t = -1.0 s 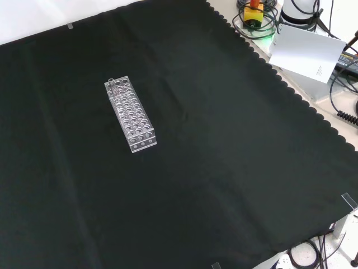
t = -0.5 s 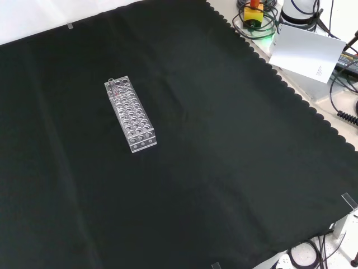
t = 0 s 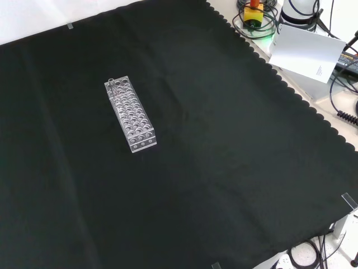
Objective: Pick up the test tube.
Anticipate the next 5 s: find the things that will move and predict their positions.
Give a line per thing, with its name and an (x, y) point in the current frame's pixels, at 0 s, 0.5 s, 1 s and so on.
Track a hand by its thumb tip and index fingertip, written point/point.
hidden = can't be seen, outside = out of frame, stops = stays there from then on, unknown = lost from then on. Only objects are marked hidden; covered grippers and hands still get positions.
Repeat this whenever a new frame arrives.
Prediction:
white five-fingered robot hand: outside outside outside (146, 16)/(98, 7) (140, 33)/(93, 32) (137, 58)/(94, 61) (134, 72)/(93, 78) (129, 77)/(91, 83) (128, 80)/(93, 85) (125, 84)/(96, 86) (123, 85)/(100, 87)

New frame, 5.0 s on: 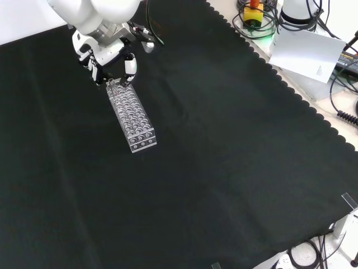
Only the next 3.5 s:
clear glass test tube: (114, 94) (114, 94) (115, 95) (114, 94) (112, 93) (111, 89) (108, 78) (105, 69)
white five-fingered robot hand: (123, 85)/(100, 87) (119, 86)/(104, 82) (119, 86)/(107, 86) (118, 85)/(107, 85) (115, 82)/(103, 81) (114, 78)/(102, 78) (111, 67)/(98, 66) (109, 58)/(95, 56)

